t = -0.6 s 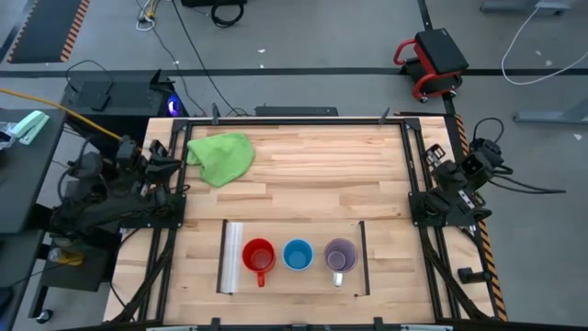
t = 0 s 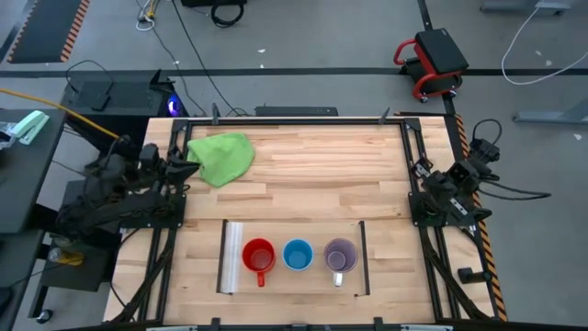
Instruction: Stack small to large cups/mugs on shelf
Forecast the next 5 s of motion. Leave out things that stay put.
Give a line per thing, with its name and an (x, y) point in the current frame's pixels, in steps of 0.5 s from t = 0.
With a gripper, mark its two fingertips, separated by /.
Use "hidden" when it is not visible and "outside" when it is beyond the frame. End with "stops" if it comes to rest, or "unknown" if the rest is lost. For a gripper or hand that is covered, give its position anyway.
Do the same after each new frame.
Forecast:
robot's left gripper: (200, 165)/(200, 167) (206, 158)/(205, 161) (213, 155)/(213, 158) (214, 155)/(214, 157) (218, 158)/(218, 160) (219, 159)/(219, 161) (226, 169)/(226, 171) stops
robot's right gripper: (426, 186)/(426, 185) (422, 189)/(421, 188) (415, 184)/(414, 184) (408, 173)/(407, 172) (390, 169)/(390, 169) (385, 172)/(385, 172) (371, 183)/(371, 182) (366, 186)/(366, 185) stops

